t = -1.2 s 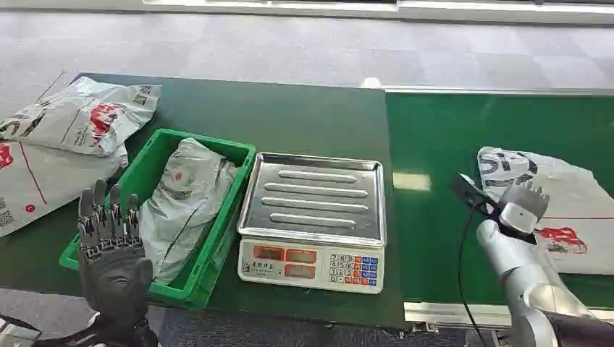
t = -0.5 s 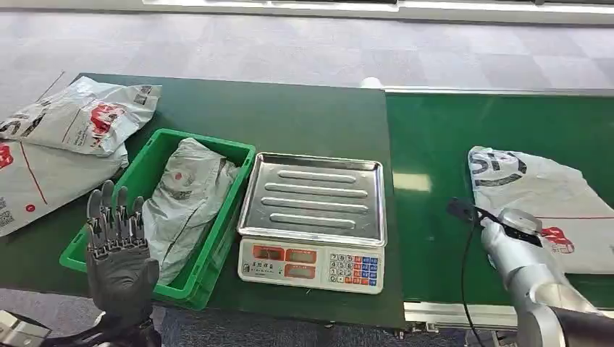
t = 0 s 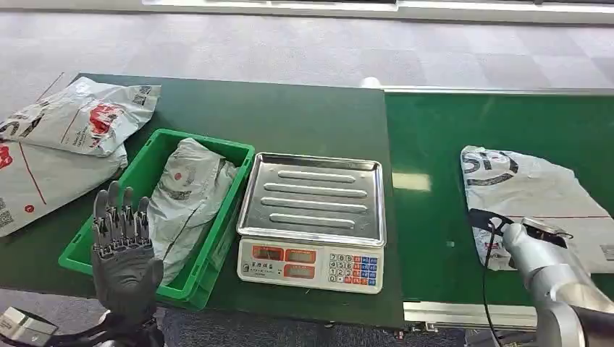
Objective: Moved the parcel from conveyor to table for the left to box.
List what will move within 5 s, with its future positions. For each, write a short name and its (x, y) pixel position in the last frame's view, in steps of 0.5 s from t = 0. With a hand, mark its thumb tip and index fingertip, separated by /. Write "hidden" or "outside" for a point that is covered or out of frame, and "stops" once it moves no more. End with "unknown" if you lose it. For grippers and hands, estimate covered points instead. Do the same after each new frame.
white plastic SF parcel bag: (536, 213) (529, 212) (523, 212) (517, 212) (509, 211) (502, 210) (499, 214) (493, 179) (454, 111) (300, 153) (277, 169)
left robot hand: (157, 262)/(145, 199) (156, 262)/(143, 199) (148, 262)/(133, 196) (143, 259)/(126, 193) (144, 254)/(127, 188) (145, 249)/(127, 184) (142, 247)/(125, 183) (139, 247)/(122, 184) (140, 247)/(123, 183) (156, 236)/(141, 171) (163, 236)/(148, 174)
right robot hand: (501, 253)/(513, 240) (497, 254)/(508, 237) (478, 246)/(489, 227) (468, 249)/(478, 231) (467, 250)/(475, 231) (466, 250)/(472, 232) (463, 251)/(466, 234) (455, 201)/(459, 182) (417, 111)/(426, 86) (280, 163)/(281, 137) (259, 196)/(242, 150)

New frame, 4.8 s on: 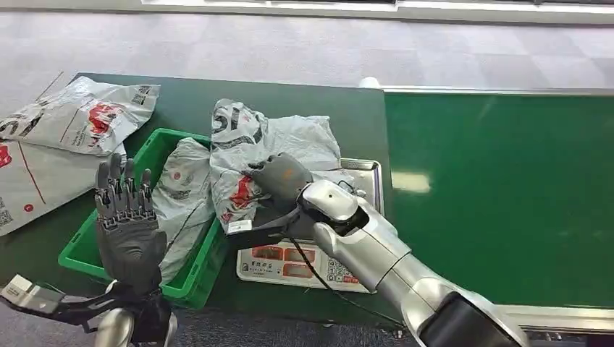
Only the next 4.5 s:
white plastic SF parcel bag: (278, 168) (277, 170) (281, 175) (282, 175) (286, 174) (258, 153) (218, 126) (177, 101) (124, 99) (131, 153)
left robot hand: (160, 234)/(147, 172) (166, 238)/(149, 176) (170, 229)/(142, 167) (198, 193)/(128, 132) (269, 185)/(272, 160) (267, 158)/(279, 136) (238, 125)/(237, 94) (204, 94)/(190, 55) (140, 80)/(116, 38) (146, 90)/(102, 33)
right robot hand: (255, 193)/(248, 170) (281, 197)/(248, 122) (417, 194)/(339, 51) (514, 228)/(400, 42) (411, 230)/(390, 37) (374, 222)/(391, 41) (361, 210)/(395, 50) (349, 201)/(398, 57) (347, 208)/(396, 64) (346, 209)/(395, 58)

